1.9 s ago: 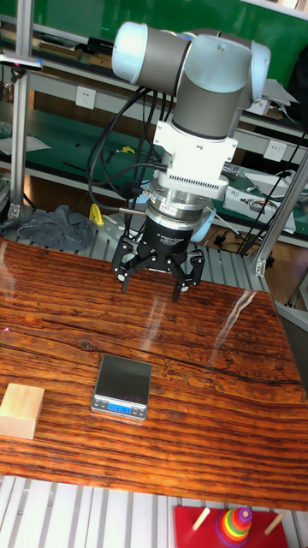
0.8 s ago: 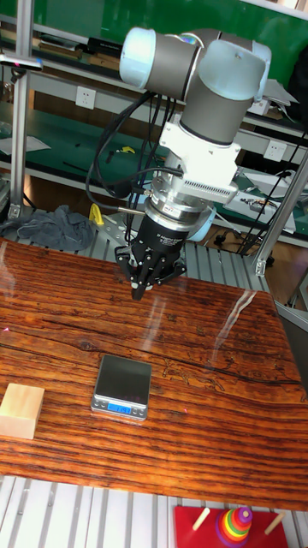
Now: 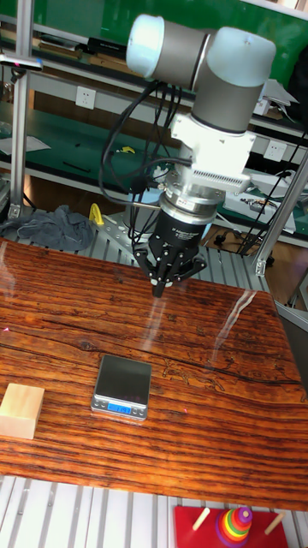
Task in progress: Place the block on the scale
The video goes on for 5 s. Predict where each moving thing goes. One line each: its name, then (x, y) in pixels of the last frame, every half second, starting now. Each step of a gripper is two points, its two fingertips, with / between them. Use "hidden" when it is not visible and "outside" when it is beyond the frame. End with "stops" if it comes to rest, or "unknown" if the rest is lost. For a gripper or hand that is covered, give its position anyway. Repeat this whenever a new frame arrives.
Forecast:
black two-finger gripper: (154, 296)/(159, 297) (147, 301)/(151, 302) (136, 299)/(140, 300) (131, 295)/(136, 296) (126, 295)/(130, 296) (121, 294)/(125, 296) (90, 299)/(94, 300) (60, 301)/(64, 302) (48, 318)/(53, 319) (42, 335)/(46, 335) (37, 351)/(43, 352)

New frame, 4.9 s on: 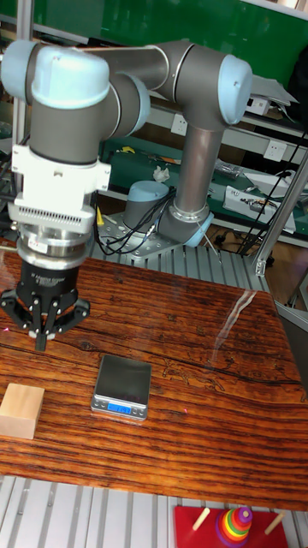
black two-finger gripper: (38, 350)/(42, 351) (33, 356)/(46, 357) (32, 355)/(48, 357) (35, 349)/(49, 351) (31, 350)/(45, 352) (23, 355)/(36, 357) (17, 362)/(36, 364) (12, 370)/(37, 372) (6, 378)/(39, 380) (11, 378)/(42, 381) (12, 379)/(42, 381)

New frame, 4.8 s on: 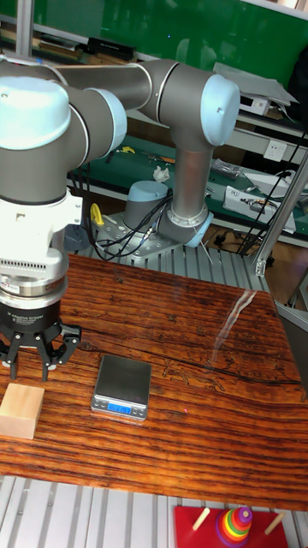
black two-finger gripper: (13, 379)/(44, 381) (9, 378)/(38, 380) (5, 377)/(32, 379) (2, 383)/(40, 387) (0, 396)/(45, 401) (0, 402)/(45, 406) (0, 400)/(43, 404) (0, 402)/(43, 404) (0, 407)/(46, 411) (0, 409)/(46, 413) (0, 408)/(45, 413)

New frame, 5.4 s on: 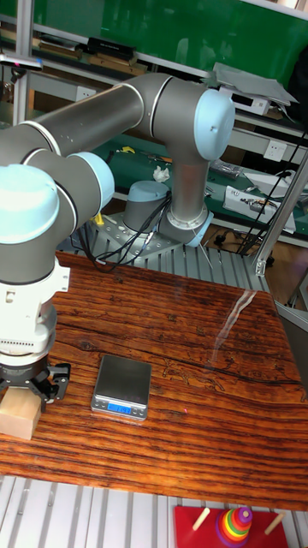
black two-finger gripper: (0, 407)/(43, 412) (0, 402)/(42, 409) (0, 403)/(43, 412) (0, 403)/(43, 413) (0, 401)/(41, 414) (0, 400)/(41, 414) (0, 400)/(42, 414) (0, 398)/(41, 414) (0, 395)/(40, 412) (0, 393)/(39, 411) (0, 391)/(39, 409)

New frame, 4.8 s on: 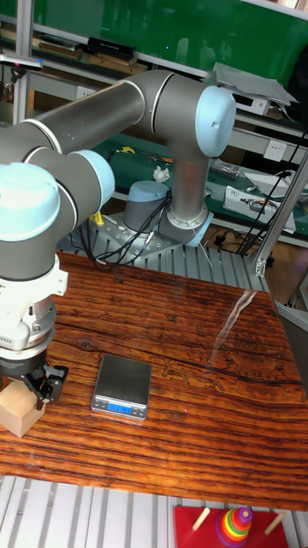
black two-finger gripper: (0, 391)/(38, 410) (0, 390)/(41, 408) (1, 389)/(43, 406) (1, 390)/(43, 406) (0, 391)/(43, 406) (0, 393)/(44, 404) (0, 395)/(46, 402) (0, 398)/(42, 398) (0, 402)/(38, 394) (0, 402)/(35, 390) (0, 398)/(36, 386)

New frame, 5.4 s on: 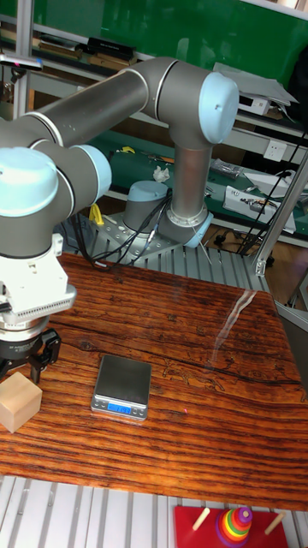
wooden block: (16, 401) (16, 401) (16, 401) (17, 401) (18, 402) (19, 402) (31, 393) (44, 383) (56, 379) (68, 375) (79, 371)
black two-finger gripper: (0, 395)/(36, 383) (0, 396)/(36, 383) (0, 396)/(37, 384) (0, 397)/(37, 384) (0, 401)/(38, 388) (0, 404)/(39, 391) (10, 393)/(53, 385) (20, 383)/(66, 380) (32, 376)/(78, 376) (45, 371)/(89, 374) (57, 365)/(101, 371)

